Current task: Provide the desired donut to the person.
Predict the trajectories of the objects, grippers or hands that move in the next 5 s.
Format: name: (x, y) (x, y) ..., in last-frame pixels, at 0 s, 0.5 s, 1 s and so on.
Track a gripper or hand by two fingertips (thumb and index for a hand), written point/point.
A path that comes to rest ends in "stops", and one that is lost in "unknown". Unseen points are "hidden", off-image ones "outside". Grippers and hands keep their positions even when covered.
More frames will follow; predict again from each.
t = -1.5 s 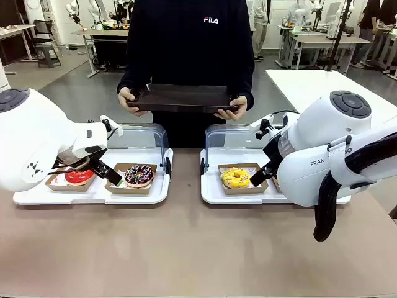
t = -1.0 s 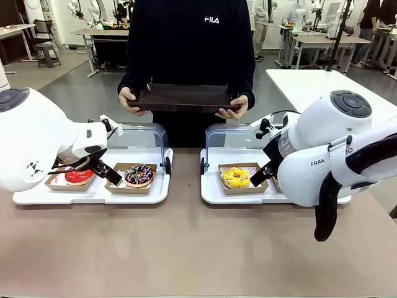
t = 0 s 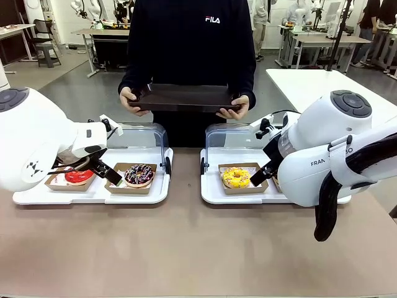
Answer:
dark brown serving tray: (184, 98) (184, 98) (184, 98) (184, 98) (184, 97) (184, 97) (184, 96) (183, 96) (172, 97) (158, 97) (162, 96)
hand on the left: (136, 98)/(140, 109) (136, 98)/(140, 109) (136, 98)/(140, 109) (136, 98)/(140, 109) (136, 97)/(140, 108) (136, 97)/(140, 108) (137, 96)/(139, 106) (138, 95)/(139, 104) (128, 97)/(129, 107) (114, 94)/(113, 104) (117, 95)/(118, 104)
hand on the right: (232, 103)/(228, 110) (232, 103)/(228, 110) (232, 103)/(228, 110) (232, 102)/(228, 110) (233, 102)/(229, 109) (232, 102)/(228, 109) (233, 100)/(228, 109) (236, 99)/(228, 110) (292, 114)/(308, 121) (288, 116)/(301, 128) (286, 117)/(301, 128)
robot's left gripper: (119, 183)/(99, 170) (101, 169)/(81, 157) (49, 166)/(39, 153) (26, 166)/(20, 152) (17, 160)/(13, 145) (18, 154)/(14, 139) stops
robot's right gripper: (274, 169)/(253, 183) (295, 155)/(276, 170) (337, 141)/(328, 160) (346, 133)/(340, 153) (348, 124)/(343, 145) (348, 124)/(344, 145) (349, 126)/(345, 147) stops

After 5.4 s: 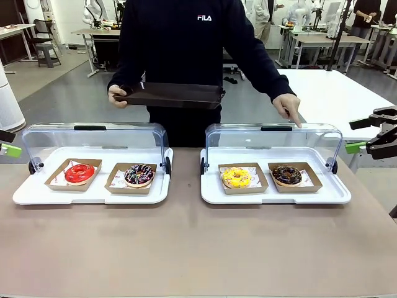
robot's right gripper: (350, 127)/(346, 148) (349, 127)/(345, 149) (301, 144)/(304, 171) (296, 177)/(302, 203) (315, 179)/(322, 204) (311, 173)/(316, 198) (314, 170)/(319, 193) (311, 172)/(316, 195) (312, 186)/(312, 186) (312, 184)/(314, 190) (313, 188)/(313, 189)

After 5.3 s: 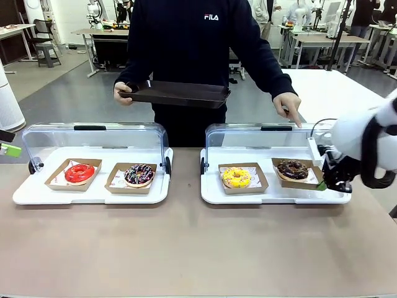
chocolate sprinkle donut in cardboard box: (298, 174) (311, 144) (317, 145) (321, 142) (321, 142) (321, 142) (315, 136) (281, 116) (218, 86) (209, 96) (206, 104)
dark brown serving tray: (175, 94) (175, 96) (178, 97) (181, 102) (181, 112) (180, 116) stops
hand on the left: (131, 91)/(131, 99) (131, 92)/(130, 102) (134, 93)/(133, 105) (136, 95)/(132, 104) (126, 104)/(124, 114) (124, 108)/(122, 119) stops
hand on the right: (285, 116)/(301, 128) (231, 93)/(224, 109) (230, 94)/(230, 104) (233, 95)/(235, 105) (241, 106)/(245, 118) (242, 110)/(247, 122) stops
robot's right gripper: (320, 186)/(320, 186) (343, 156)/(343, 157) (350, 161)/(351, 162) (354, 159)/(355, 159) (354, 159)/(354, 159) (354, 159)/(354, 159) (354, 159)/(354, 159) (299, 112)/(299, 113) (239, 97)/(239, 97) (227, 107)/(227, 108) (227, 113)/(227, 114)

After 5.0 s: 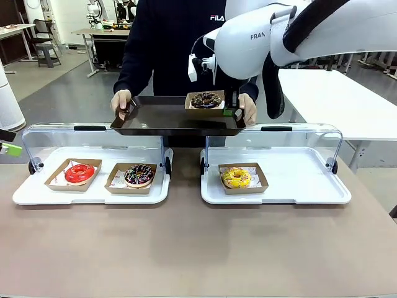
chocolate sprinkle donut in cardboard box: (206, 104) (207, 105) (204, 108) (202, 112) (203, 112) (203, 112) (203, 110) (204, 106) (206, 96) stops
dark brown serving tray: (180, 115) (180, 115) (180, 115) (180, 115) (180, 115) (180, 115) (180, 113) (181, 109) (183, 99) (185, 97) (184, 96)
hand on the left: (123, 108)/(122, 118) (123, 108)/(122, 118) (123, 108)/(122, 118) (123, 108)/(122, 118) (123, 108)/(122, 118) (123, 108)/(122, 117) (124, 105)/(123, 115) (127, 101)/(125, 111) (133, 90)/(132, 100) (136, 89)/(133, 98) (135, 88)/(132, 97)
hand on the right: (241, 109)/(246, 122) (241, 109)/(246, 122) (241, 109)/(246, 122) (241, 109)/(246, 122) (241, 109)/(246, 122) (241, 108)/(246, 121) (241, 106)/(246, 120) (240, 102)/(245, 116) (236, 92)/(240, 105) (236, 89)/(239, 103) (236, 89)/(238, 101)
robot's right gripper: (227, 113)/(227, 114) (227, 114)/(227, 115) (222, 116)/(222, 116) (221, 112)/(222, 118) (221, 105)/(222, 121) (222, 104)/(224, 121) (222, 104)/(224, 121) (222, 104)/(224, 121) (246, 88)/(249, 106) (299, 114)/(301, 137) (318, 122)/(318, 144)

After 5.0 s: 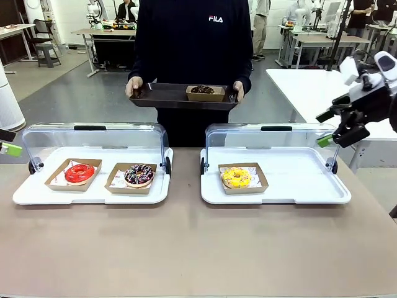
dark brown serving tray: (184, 96) (184, 94) (185, 95) (187, 96) (188, 94) (185, 93) (181, 94) (185, 94) (189, 94) (192, 95) (192, 95)
hand on the left: (135, 88)/(132, 97) (141, 91)/(132, 97) (141, 89)/(133, 99) (140, 88)/(135, 99) (139, 91)/(135, 108) (140, 102)/(133, 123) stops
hand on the right: (236, 89)/(238, 101) (239, 89)/(235, 104) (237, 95)/(237, 104) (236, 98)/(241, 102) (236, 96)/(241, 100) (232, 94)/(238, 98) (229, 93)/(234, 96) (234, 94)/(239, 97) (237, 94)/(242, 97) (240, 94)/(245, 97) (240, 94)/(246, 97)
robot's left gripper: (20, 153)/(15, 138) (20, 153)/(15, 138) (20, 153)/(15, 138) (20, 153)/(15, 138) (20, 153)/(15, 138) (20, 153)/(15, 138) (20, 153)/(15, 138) (20, 153)/(15, 138) (22, 154)/(18, 139) (75, 180)/(79, 155) (101, 203)/(107, 177)
robot's right gripper: (318, 122)/(318, 144) (328, 122)/(330, 144) stops

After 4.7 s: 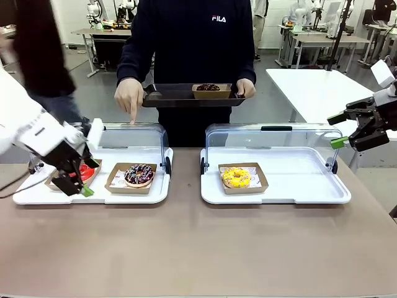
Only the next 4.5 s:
white-drizzled dark donut in cardboard box: (131, 178) (131, 178) (131, 178) (131, 178) (132, 178) (132, 178) (129, 175) (123, 170) (105, 162) (74, 140)
hand on the left: (141, 104)/(133, 124) (141, 104)/(133, 124) (141, 104)/(133, 124) (141, 104)/(133, 124) (141, 104)/(133, 124) (141, 104)/(133, 124) (141, 104)/(133, 124) (141, 104)/(133, 124) (142, 101)/(134, 120) (142, 90)/(138, 102)
robot's left gripper: (89, 192)/(95, 166) (108, 200)/(112, 175) (116, 190)/(119, 166) (111, 193)/(115, 169) (115, 184)/(115, 179) (112, 191)/(113, 185) (113, 191)/(113, 190) (106, 185)/(107, 185) (83, 181)/(83, 181) (43, 157)/(43, 157)

